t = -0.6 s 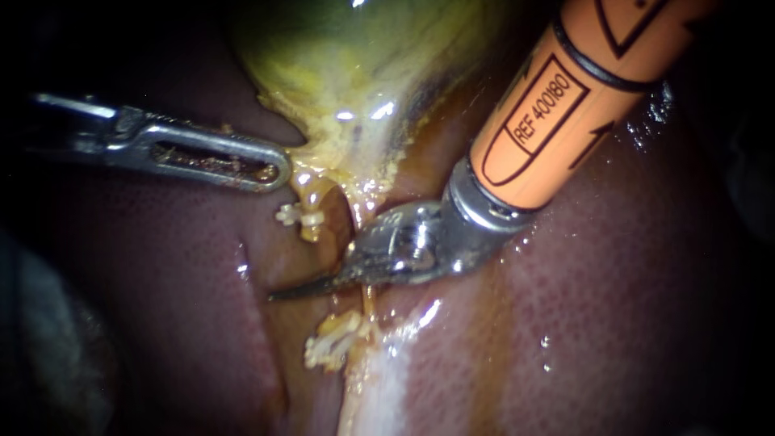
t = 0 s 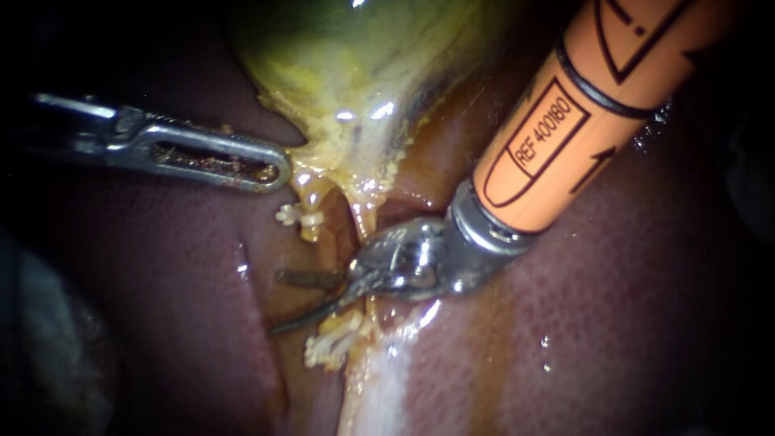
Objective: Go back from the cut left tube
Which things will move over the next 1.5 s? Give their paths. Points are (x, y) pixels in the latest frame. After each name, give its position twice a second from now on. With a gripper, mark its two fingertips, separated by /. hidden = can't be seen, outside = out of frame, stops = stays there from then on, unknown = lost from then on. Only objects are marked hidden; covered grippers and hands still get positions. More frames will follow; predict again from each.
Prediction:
right gripper (scissors): (277, 276)/(271, 331) (356, 266)/(349, 334) (431, 239)/(426, 309) (506, 211)/(503, 283)

